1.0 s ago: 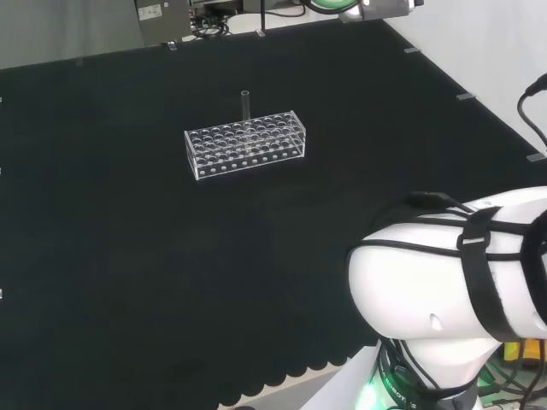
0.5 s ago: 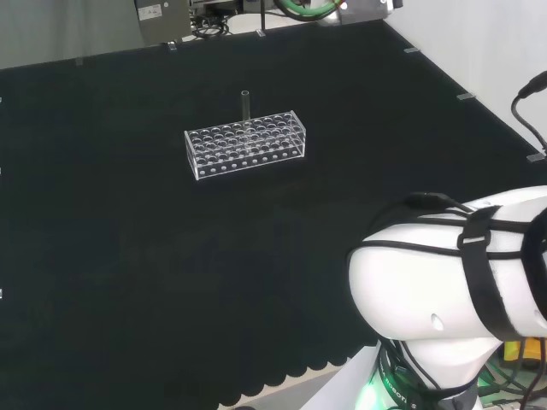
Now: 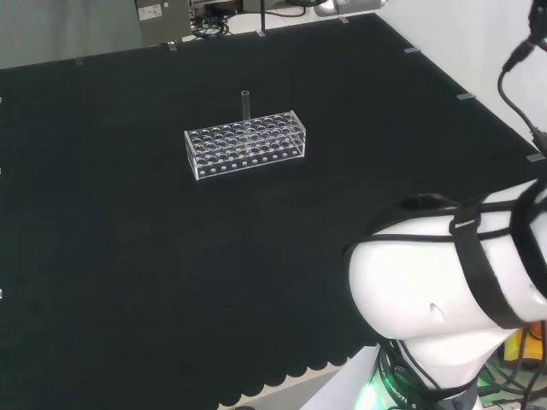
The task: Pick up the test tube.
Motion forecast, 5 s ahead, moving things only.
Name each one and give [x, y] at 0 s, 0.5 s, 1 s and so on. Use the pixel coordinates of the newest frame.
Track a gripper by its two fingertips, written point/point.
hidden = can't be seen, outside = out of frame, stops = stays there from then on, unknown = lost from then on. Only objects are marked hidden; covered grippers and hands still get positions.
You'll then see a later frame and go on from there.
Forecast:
robot gripper: [291, 4]/[329, 2] [236, 10]/[278, 7] [219, 25]/[263, 21] [228, 48]/[272, 42] [239, 71]/[282, 62] [245, 91]/[287, 81] [244, 105]/[284, 97] [234, 113]/[272, 105] [234, 115]/[264, 109] [236, 117]/[258, 111] [238, 118]/[251, 114]

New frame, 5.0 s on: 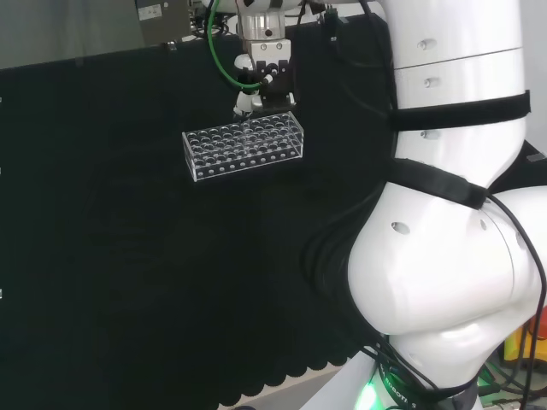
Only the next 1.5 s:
clear glass test tube: [245, 123] [250, 105] [255, 86] [259, 72]
robot gripper: [238, 118]/[251, 114] [242, 98]/[255, 95] [245, 79]/[259, 76] [247, 63]/[262, 61]

